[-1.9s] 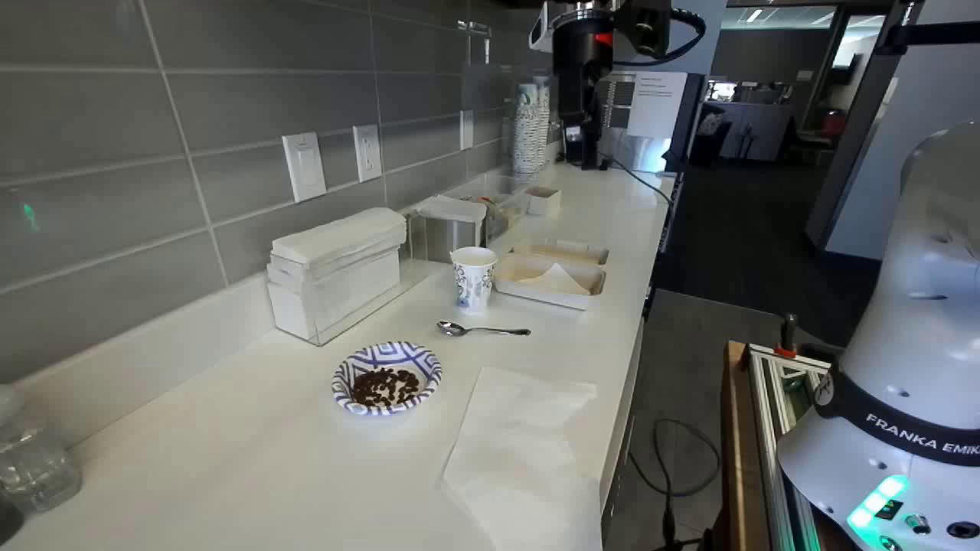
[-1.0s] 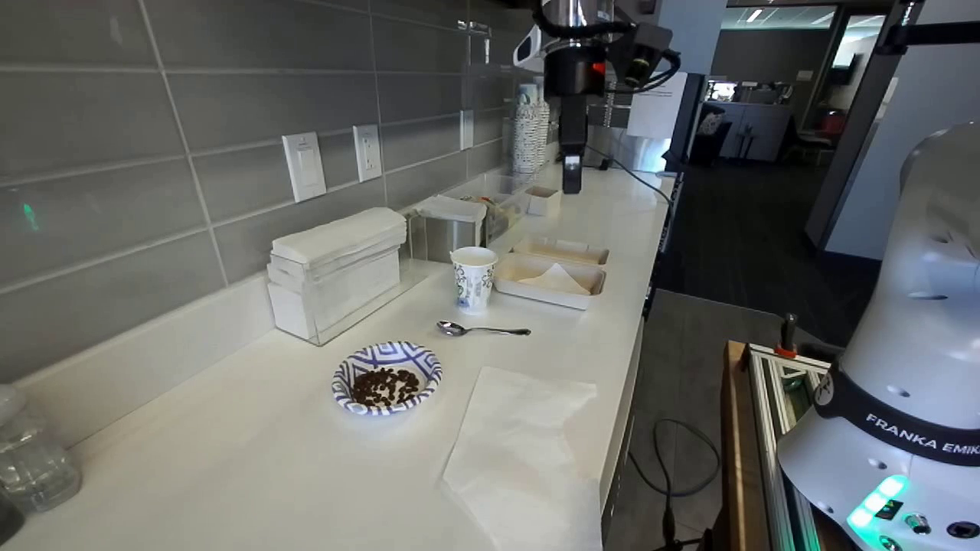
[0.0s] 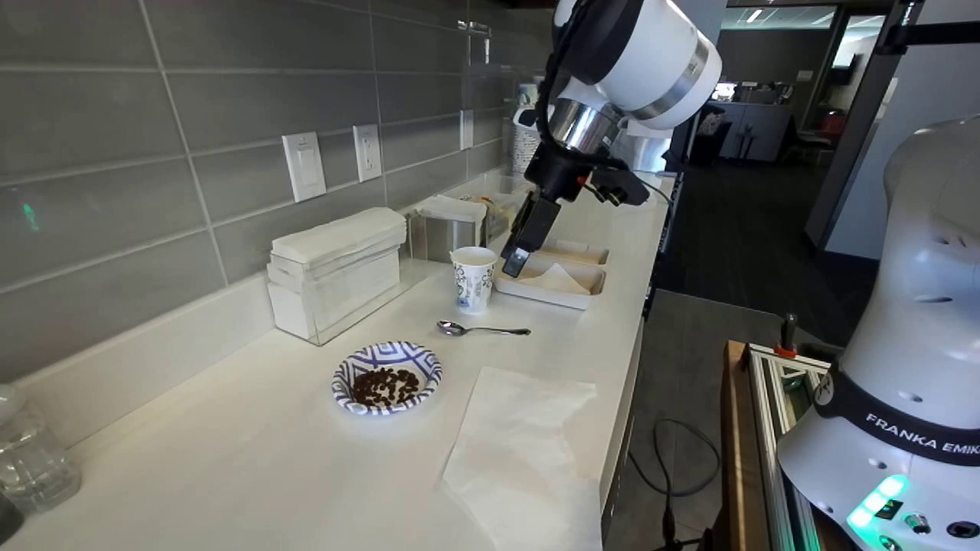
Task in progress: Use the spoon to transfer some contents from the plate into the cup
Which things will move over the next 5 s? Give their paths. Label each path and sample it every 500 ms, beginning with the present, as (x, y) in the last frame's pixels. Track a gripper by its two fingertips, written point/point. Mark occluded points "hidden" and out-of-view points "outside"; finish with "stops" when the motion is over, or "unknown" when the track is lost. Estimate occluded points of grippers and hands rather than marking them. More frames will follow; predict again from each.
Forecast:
gripper: (508, 261)/(511, 276) (497, 280)/(499, 303) (506, 291)/(507, 316) (498, 293)/(492, 319) (494, 307)/(487, 335) (491, 306)/(485, 333) (481, 299)/(475, 327) (477, 311)/(474, 332) (473, 320)/(472, 338) (472, 328)/(472, 338) (472, 332)/(472, 335)

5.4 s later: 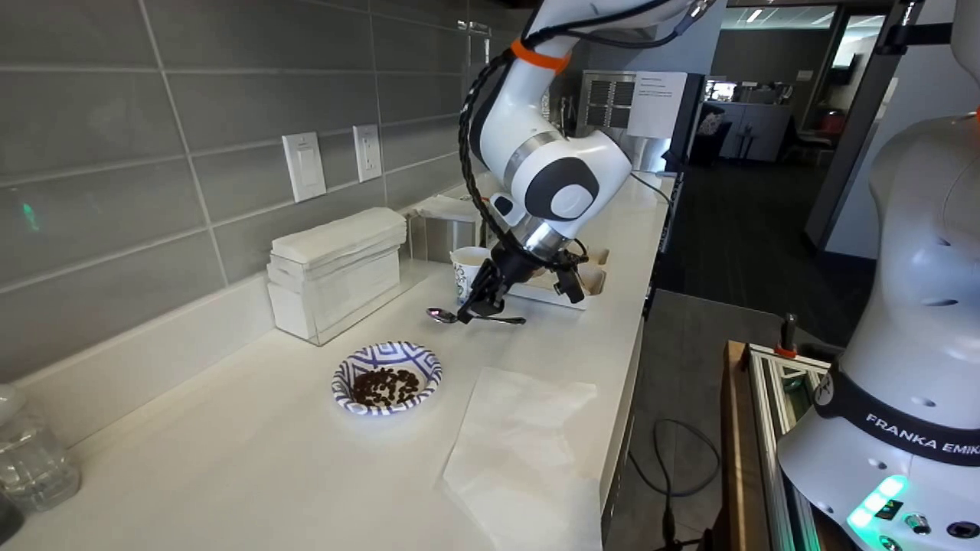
metal spoon: (473, 317) (448, 295) (429, 267) (446, 285) (447, 293) (436, 322) hidden hidden hidden hidden hidden
gripper: (462, 318)/(463, 321) (441, 304)/(442, 308) (415, 268)/(416, 273) (434, 291)/(436, 296) (433, 294)/(436, 299) (432, 325)/(434, 330) (420, 344)/(422, 349) (408, 340)/(410, 345) (408, 347)/(410, 352) (405, 351)/(407, 356) (400, 361)/(402, 366)

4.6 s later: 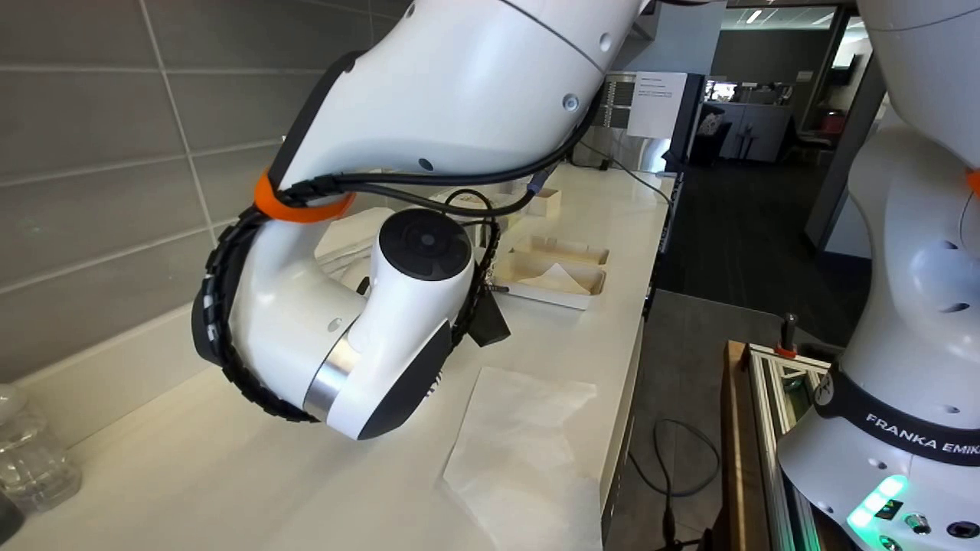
metal spoon: hidden hidden hidden hidden hidden (417, 383) (418, 384) (419, 385) (406, 377) (437, 346) (476, 345)
coffee bean: hidden hidden hidden hidden hidden hidden hidden (375, 401) (361, 388) (391, 355) (432, 356)
coffee bean: hidden hidden hidden hidden hidden hidden hidden (381, 403) (367, 389) (397, 356) (438, 358)
coffee bean: hidden hidden hidden hidden hidden hidden hidden (384, 398) (370, 385) (400, 353) (441, 354)
gripper: (405, 353)/(406, 358) (399, 364)/(401, 369) (396, 371)/(398, 376) (397, 378)/(400, 383) (399, 388)/(402, 392) (407, 391)/(409, 396) (415, 390)/(417, 395) (415, 390)/(415, 395) (392, 382)/(392, 387) (422, 344)/(422, 348) (472, 342)/(473, 345)

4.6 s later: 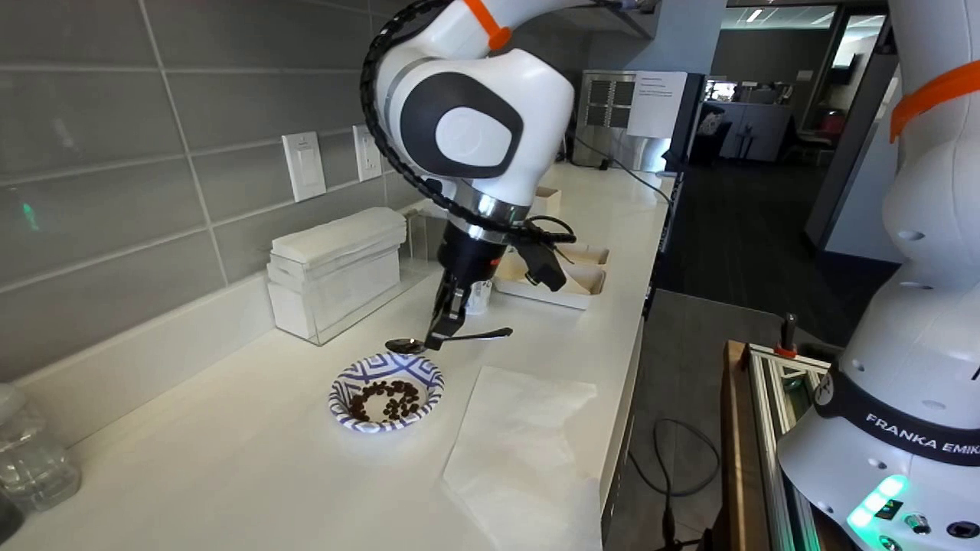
metal spoon: (444, 340) (485, 346) (525, 352) (557, 358) (571, 361) (577, 373) (578, 384) (571, 383) (568, 372) (572, 360) (575, 373)
coffee bean: (398, 347) (440, 358) (482, 369) (517, 382) (531, 389) (537, 404) (537, 417) (527, 412) (522, 396) (526, 384) (527, 396)
coffee bean: (404, 349) (446, 360) (488, 370) (523, 383) (537, 390) (543, 404) (543, 417) (534, 413) (529, 397) (532, 384) (533, 397)
coffee bean: (407, 346) (449, 356) (492, 366) (526, 379) (541, 386) (546, 399) (546, 413) (537, 408) (533, 393) (535, 379) (534, 391)
gripper: (432, 343)/(432, 346) (480, 341)/(481, 345) (513, 357)/(515, 361) (546, 365)/(549, 369) (559, 370)/(563, 374) (562, 376)/(565, 381) (569, 397)/(573, 401) (552, 397)/(555, 402) (554, 376)/(557, 381) (557, 362)/(559, 367) (559, 376)/(562, 382)

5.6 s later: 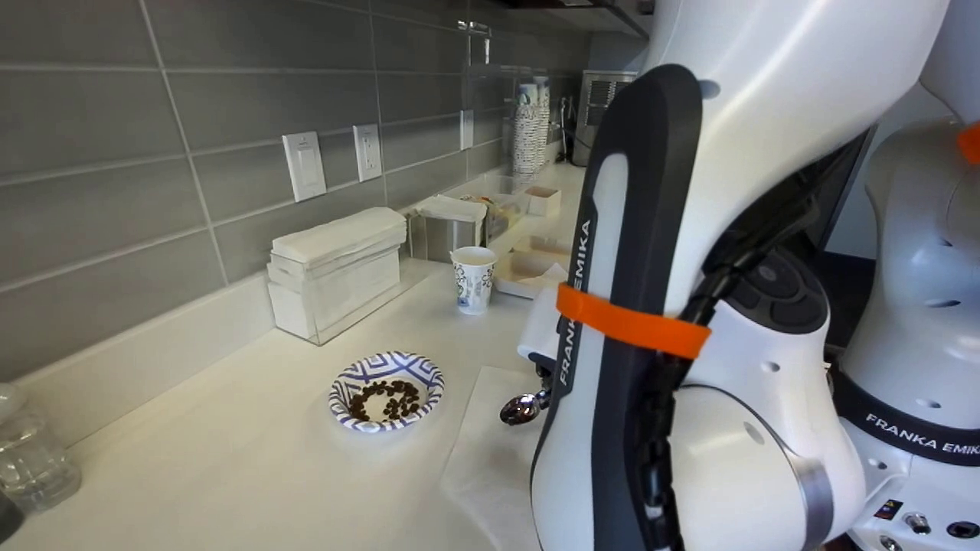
metal spoon: (559, 393) (551, 394) (551, 380) (563, 372) (562, 366) (553, 365) (547, 364) hidden (521, 353) (513, 357) (505, 361)
coffee bean: (511, 416) (502, 417) (498, 433) (496, 444) (496, 444) (496, 444) (496, 444) (496, 444) (494, 443) (487, 440) (480, 437)
coffee bean: (519, 416) (510, 414) (505, 395) (542, 477) (547, 468) hidden hidden (547, 468) (545, 468) (537, 464) (529, 461)
coffee bean: (521, 410) (511, 409) (510, 390) (518, 379) (524, 386) (533, 410) (541, 429) (542, 429) (540, 428) (533, 425) (527, 423)
gripper: (541, 398)/(544, 404) (531, 399)/(534, 404) (532, 380)/(534, 386) (546, 364)/(548, 370) (544, 353)/(546, 358) (542, 355)/(544, 361) (522, 354)/(525, 358) (511, 349)/(514, 354) (515, 357)/(518, 361) (513, 360)/(516, 364) (509, 369)/(510, 372)

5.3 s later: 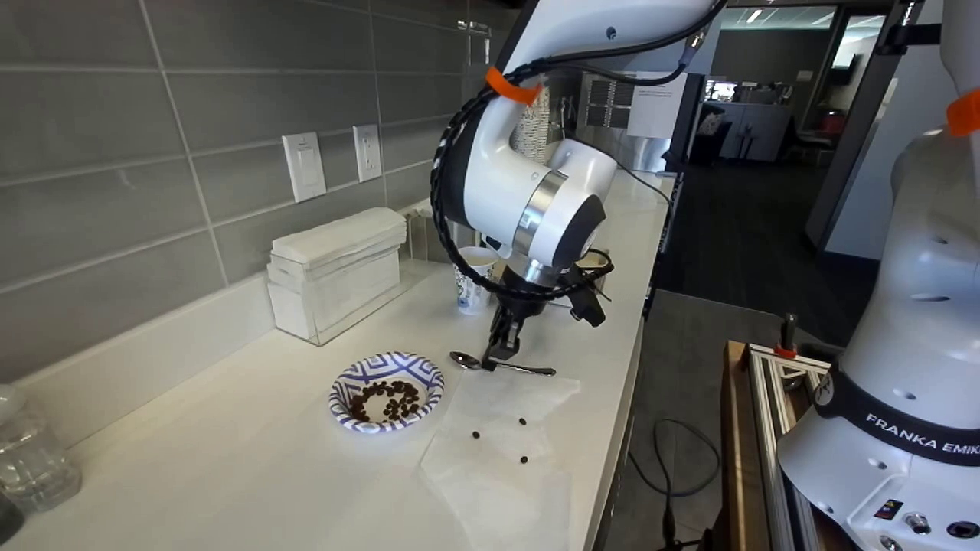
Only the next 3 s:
metal spoon: (499, 364) (476, 342) (462, 333) (460, 341) stops
gripper: (488, 364)/(488, 368) (460, 334)/(459, 336) (450, 329)/(449, 331) (449, 340)/(448, 343) (450, 332)/(445, 347) (491, 319)/(487, 353) (542, 324)/(544, 360)

